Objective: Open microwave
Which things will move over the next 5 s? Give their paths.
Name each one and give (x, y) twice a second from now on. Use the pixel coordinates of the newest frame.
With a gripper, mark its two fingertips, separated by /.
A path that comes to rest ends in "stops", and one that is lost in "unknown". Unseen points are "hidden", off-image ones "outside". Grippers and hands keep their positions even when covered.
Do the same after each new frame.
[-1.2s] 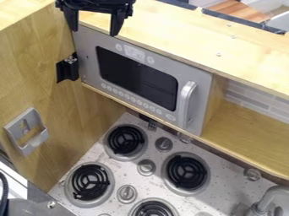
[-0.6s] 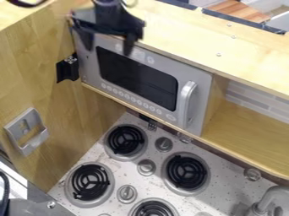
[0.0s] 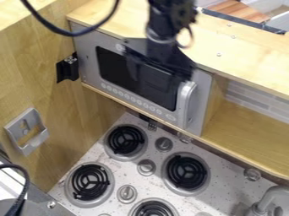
grey microwave door: (138, 78) (138, 78) (138, 78) (138, 78) (138, 78) (138, 78) (136, 82) (131, 89) stops
black robot gripper: (135, 81)/(169, 96) (163, 104)/(195, 120) (173, 110)/(201, 127) (169, 104)/(196, 120) (172, 101)/(198, 116) (174, 104)/(186, 112) (165, 112)/(177, 118) (142, 129)/(153, 134) (123, 131)/(136, 136) (117, 112)/(143, 122) (128, 89)/(162, 103)

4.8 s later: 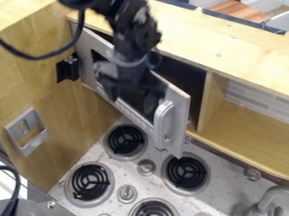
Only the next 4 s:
grey microwave door: (130, 89) (130, 89) (130, 89) (123, 94) (97, 105) (69, 114) (58, 115) (58, 115) (66, 114)
black robot gripper: (113, 100)/(147, 114) (150, 72)/(184, 86) (171, 79)/(202, 92) (159, 95)/(190, 110) (119, 110)/(151, 121) (77, 123)/(112, 129) (60, 121)/(98, 124) (58, 116)/(95, 119) (81, 106)/(116, 114)

